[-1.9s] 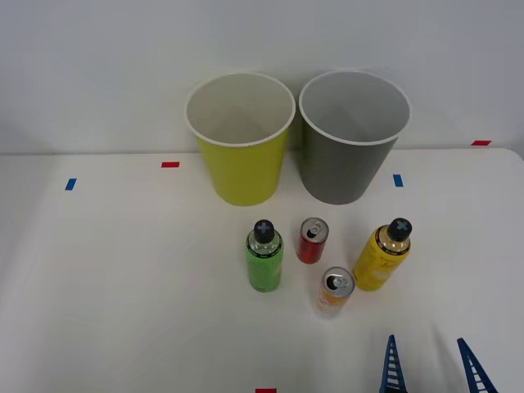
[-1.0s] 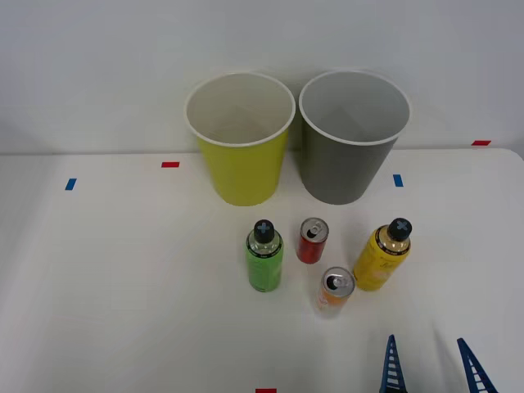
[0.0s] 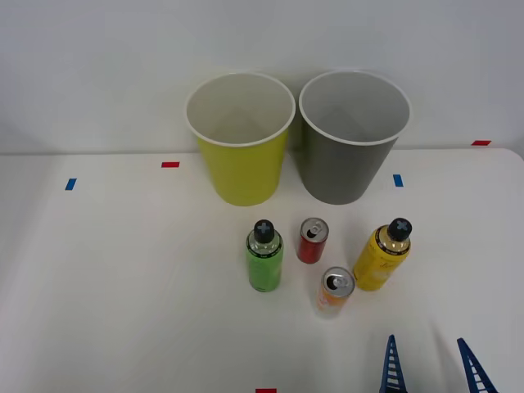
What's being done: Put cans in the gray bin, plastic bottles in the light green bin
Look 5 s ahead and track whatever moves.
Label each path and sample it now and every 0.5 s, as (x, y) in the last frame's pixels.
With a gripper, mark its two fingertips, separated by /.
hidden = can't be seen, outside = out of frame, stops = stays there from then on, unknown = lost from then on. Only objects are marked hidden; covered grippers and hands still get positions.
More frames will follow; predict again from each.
yellow plastic bottle with black cap: (382, 256) (382, 256) (382, 256) (382, 256) (382, 256) (382, 256) (382, 256) (382, 256) (385, 255) (395, 252) (413, 248)
robot's right gripper: (395, 341)/(458, 345) (395, 341)/(458, 345) (403, 339)/(468, 343) (393, 321)/(454, 321) (380, 280)/(436, 278) (363, 261)/(415, 254) (363, 244)/(415, 235) (360, 242)/(411, 233) (363, 236)/(402, 228) (377, 233)/(387, 231) (394, 236)/(404, 234)

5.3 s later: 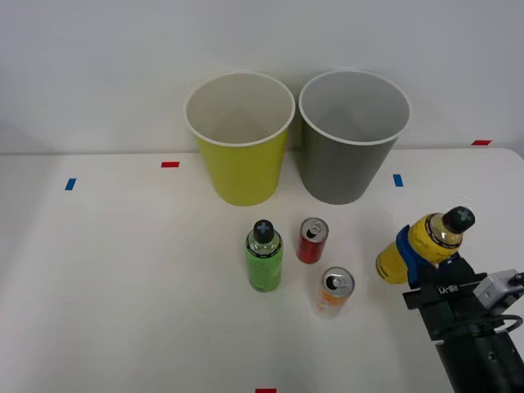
yellow plastic bottle with black cap: (424, 246) (415, 176) (369, 108) (311, 61) (263, 34) (241, 33) (238, 48) (240, 117) (239, 152) (234, 156) (233, 154)
robot's right gripper: (412, 226)/(422, 225) (408, 152)/(417, 151) (349, 92)/(358, 91) (298, 30)/(309, 32) (241, 11)/(252, 14) (228, 19)/(239, 19) (216, 26)/(237, 23) (194, 29)/(251, 24) (194, 28)/(251, 22) (204, 27)/(260, 21) (266, 43)/(320, 39)

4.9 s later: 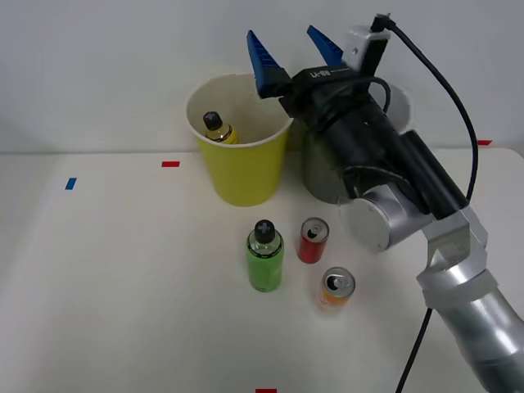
robot's right gripper: (256, 38)/(311, 34) (326, 103)/(378, 99) (375, 154)/(429, 155) (418, 206)/(474, 215) (404, 244)/(456, 260) (396, 258)/(448, 273) (384, 278)/(436, 284) (382, 290)/(438, 292) (408, 302)/(473, 312) (404, 306)/(469, 315) (407, 310)/(473, 318)

